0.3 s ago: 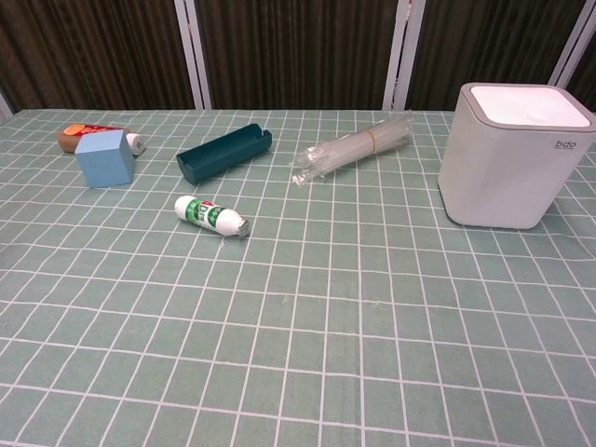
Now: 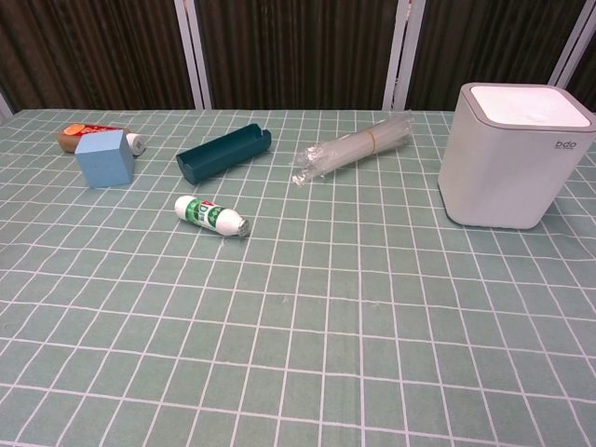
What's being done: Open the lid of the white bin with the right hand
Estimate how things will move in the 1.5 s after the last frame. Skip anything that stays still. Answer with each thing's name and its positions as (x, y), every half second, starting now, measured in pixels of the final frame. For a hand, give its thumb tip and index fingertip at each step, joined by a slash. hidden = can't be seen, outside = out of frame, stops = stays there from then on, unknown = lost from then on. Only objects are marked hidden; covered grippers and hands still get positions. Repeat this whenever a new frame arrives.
white bin lid: (528, 106) (528, 106) (527, 107) (526, 73)
right robot hand: outside (590, 187)/(554, 92) (560, 193)/(521, 112) outside

